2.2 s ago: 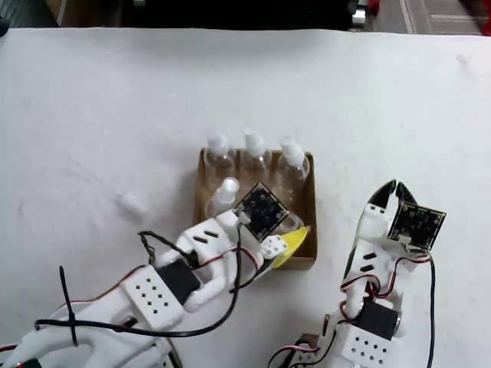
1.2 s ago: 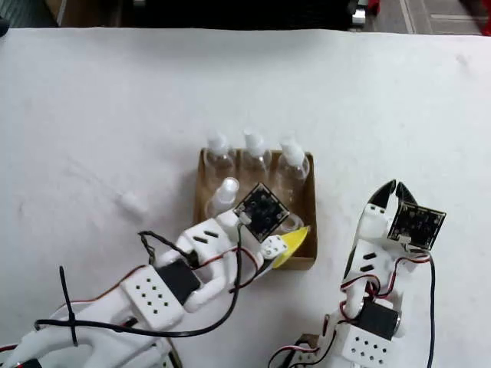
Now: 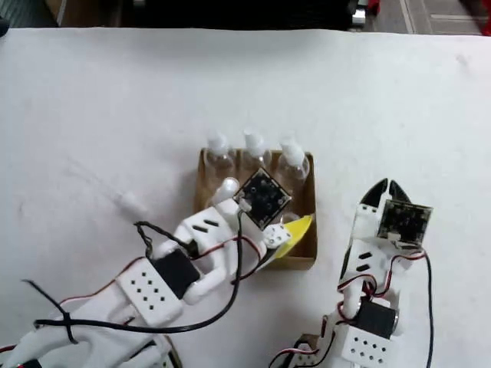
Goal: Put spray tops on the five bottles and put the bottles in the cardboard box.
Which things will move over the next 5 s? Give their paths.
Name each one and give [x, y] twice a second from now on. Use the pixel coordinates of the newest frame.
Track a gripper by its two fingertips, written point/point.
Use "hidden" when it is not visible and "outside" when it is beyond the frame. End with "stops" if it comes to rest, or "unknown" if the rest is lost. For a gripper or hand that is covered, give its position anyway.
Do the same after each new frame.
left gripper: [285, 195]/[313, 215] [222, 174]/[247, 190] [97, 156]/[114, 165] [61, 161]/[73, 176] [104, 175]/[110, 199] [93, 177]/[100, 196] [96, 184]/[104, 200] [81, 198]/[88, 218] [105, 198]/[116, 221] [129, 198]/[143, 224] [135, 193]/[148, 218]
right gripper: [387, 178]/[392, 179] [381, 179]/[386, 179] [381, 179]/[386, 180] [381, 180]/[385, 181] stops

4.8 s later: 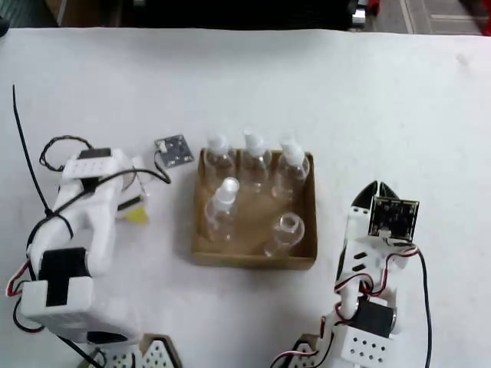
white spray top with tube: [127, 202] [127, 202] hidden hidden hidden hidden hidden hidden [141, 154] [173, 172] [205, 190]
left gripper: [132, 195]/[146, 222] [139, 189]/[150, 213] [141, 189]/[151, 213] [132, 188]/[144, 212] [132, 188]/[140, 213] [138, 191]/[144, 214] [135, 168]/[149, 187] [132, 146]/[153, 160] [137, 132]/[163, 142] [171, 150]/[195, 165] [205, 167]/[227, 187]
right gripper: [377, 181]/[381, 182] [377, 181]/[381, 182] [377, 181]/[381, 182] [377, 181]/[381, 182] [377, 181]/[381, 182] [376, 181]/[381, 181] [371, 179]/[382, 180] [365, 178]/[383, 179] [353, 181]/[374, 181] [310, 198]/[327, 195] [267, 215]/[281, 209]

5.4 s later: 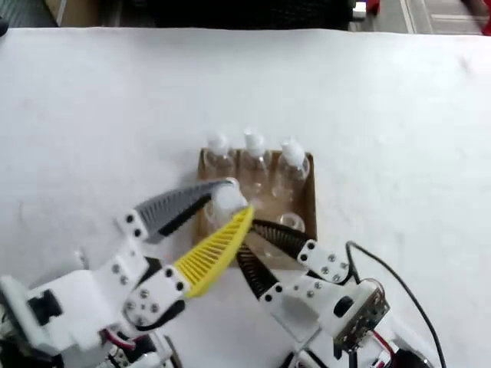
white spray top with tube: [230, 204] [241, 207] [252, 211] [263, 214] [247, 198] [239, 182] [262, 172] [303, 173] [308, 188] [310, 198] [303, 199]
left gripper: [232, 182]/[252, 205] [242, 186]/[261, 210] [252, 191]/[270, 215] [262, 195]/[279, 219] [246, 178]/[264, 202] [237, 162]/[257, 185] [263, 151]/[283, 172] [307, 152]/[323, 171] [312, 169]/[327, 188] [315, 178]/[330, 199] [309, 180]/[322, 199]
right gripper: [232, 228]/[243, 221] [244, 227]/[256, 219] [256, 225]/[269, 216] [269, 223]/[282, 214] [289, 221]/[298, 215] [323, 210]/[329, 207] [394, 174]/[401, 174] [395, 180]/[400, 182] [394, 183]/[399, 185] stops

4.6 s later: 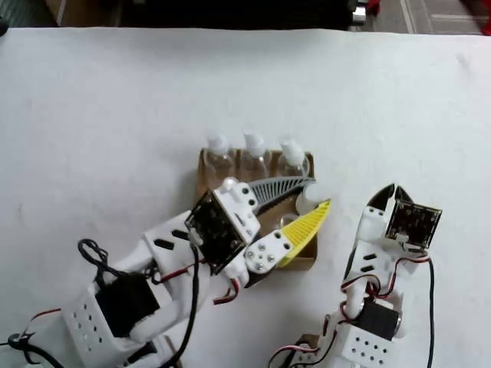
white spray top with tube: [311, 199] [301, 199] [298, 205] [296, 211] [295, 218] [294, 219] [294, 219] [294, 219] [294, 219] [276, 212] [209, 183]
clear plastic bottle: [285, 235] [285, 235] [285, 235] [285, 235] [285, 235] [285, 235] [285, 235] [285, 235] [285, 235] [279, 229] [262, 207]
left gripper: [315, 179]/[331, 200] [307, 181]/[320, 198] [304, 187]/[317, 204] [301, 194]/[316, 215] [297, 202]/[317, 227] [267, 171]/[295, 193] [181, 155]/[205, 167] [62, 189]/[73, 191] [99, 200]/[113, 200] [132, 195]/[149, 197] [130, 209]/[142, 210]
right gripper: [394, 183]/[399, 186] [394, 183]/[399, 186] [393, 184]/[398, 186] [393, 185]/[397, 186] [393, 185]/[397, 186] [390, 184]/[395, 186] [383, 179]/[388, 180] [382, 173]/[389, 173] [337, 207]/[344, 206] [316, 204]/[322, 203] [318, 200]/[324, 201]

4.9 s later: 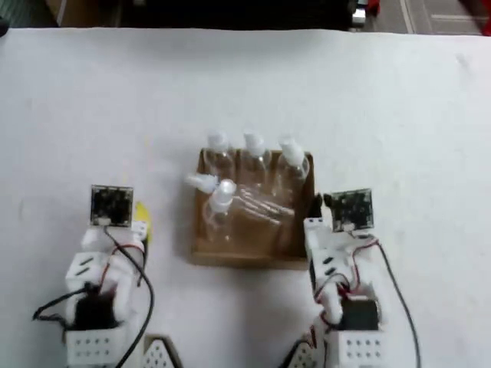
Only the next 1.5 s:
white spray top with tube: [207, 183] [218, 182] stops
clear plastic bottle: [259, 205] [274, 212] stops
clear spray bottle: [220, 163] [231, 162] stops
clear spray bottle: [255, 163] [264, 167] stops
clear spray bottle: [291, 170] [300, 179] stops
left gripper: [127, 201]/[140, 202] [141, 240]/[151, 242] [142, 243]/[152, 246] [143, 246]/[153, 249]
right gripper: [319, 193]/[325, 194] [315, 228]/[321, 227] stops

